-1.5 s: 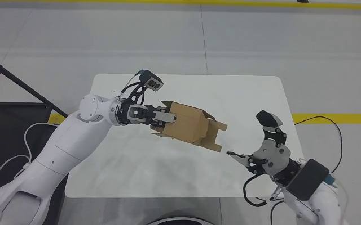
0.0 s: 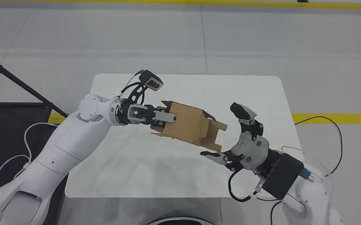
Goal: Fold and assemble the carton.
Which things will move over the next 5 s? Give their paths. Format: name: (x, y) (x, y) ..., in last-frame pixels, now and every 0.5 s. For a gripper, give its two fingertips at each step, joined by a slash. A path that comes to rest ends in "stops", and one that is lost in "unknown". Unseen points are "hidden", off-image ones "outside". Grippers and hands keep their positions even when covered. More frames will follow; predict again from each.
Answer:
robot's right gripper: (201, 157)/(238, 102) (201, 157)/(233, 103) (192, 173)/(214, 117) (191, 167)/(214, 114) (195, 148)/(207, 124) (198, 142)/(209, 120) (205, 141)/(218, 118) (200, 141)/(213, 119) (197, 140)/(207, 121) (194, 135)/(201, 121) (193, 134)/(198, 121)

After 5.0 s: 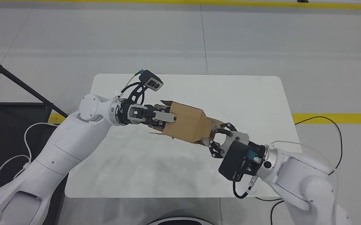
robot's right gripper: (193, 134)/(198, 121) (191, 133)/(195, 124) (189, 132)/(192, 125) (187, 131)/(189, 126) (186, 130)/(188, 126) (186, 129)/(187, 127) (185, 133)/(190, 121) (196, 136)/(202, 124) (208, 145)/(217, 127) (213, 160)/(236, 114) (215, 165)/(235, 115)

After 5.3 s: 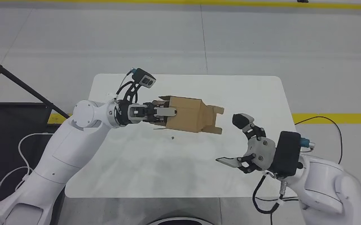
robot's right gripper: (217, 163)/(236, 114) (218, 161)/(231, 118) (220, 155)/(230, 118) (216, 152)/(218, 122) (215, 149)/(215, 118) (206, 148)/(214, 115) (206, 140)/(217, 110) (204, 130)/(219, 105) (204, 126)/(218, 103) (210, 127)/(223, 106) (215, 123)/(226, 105)

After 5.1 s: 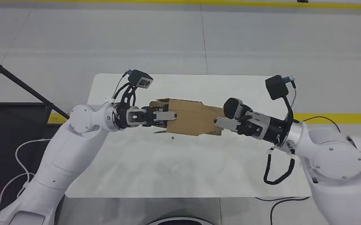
robot's right gripper: (216, 122)/(226, 105) (211, 129)/(220, 112) (208, 125)/(214, 113) (208, 122)/(212, 114) (209, 122)/(213, 114) (214, 122)/(217, 114) (224, 128)/(223, 120) (218, 131)/(211, 123) (210, 130)/(203, 122) (199, 127)/(196, 118) (195, 129)/(193, 119)

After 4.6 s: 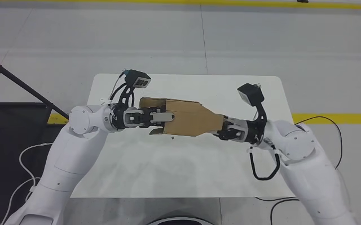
robot's right gripper: (199, 127)/(195, 118) (194, 129)/(192, 119) (198, 128)/(195, 117) (213, 127)/(208, 117) (228, 135)/(212, 122) (231, 134)/(211, 116) (219, 126)/(210, 118) (217, 120)/(211, 113) (213, 120)/(209, 114) (208, 122)/(203, 116) (209, 123)/(204, 116)

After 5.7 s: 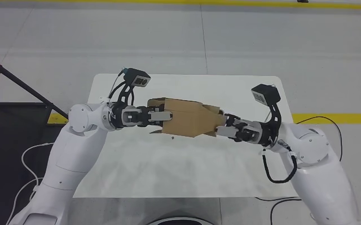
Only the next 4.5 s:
brown cardboard carton: (184, 117) (182, 117) (180, 118) (178, 118) (175, 118) (174, 118) (173, 118) (174, 118) (176, 118) (179, 118)
robot's right gripper: (218, 132)/(208, 117) (210, 130)/(201, 120) (206, 126)/(199, 118) (204, 123)/(198, 117) (198, 124)/(194, 118) (195, 122)/(194, 115) (190, 123)/(189, 116) (187, 124)/(186, 117) (194, 123)/(193, 116) (196, 127)/(194, 118)

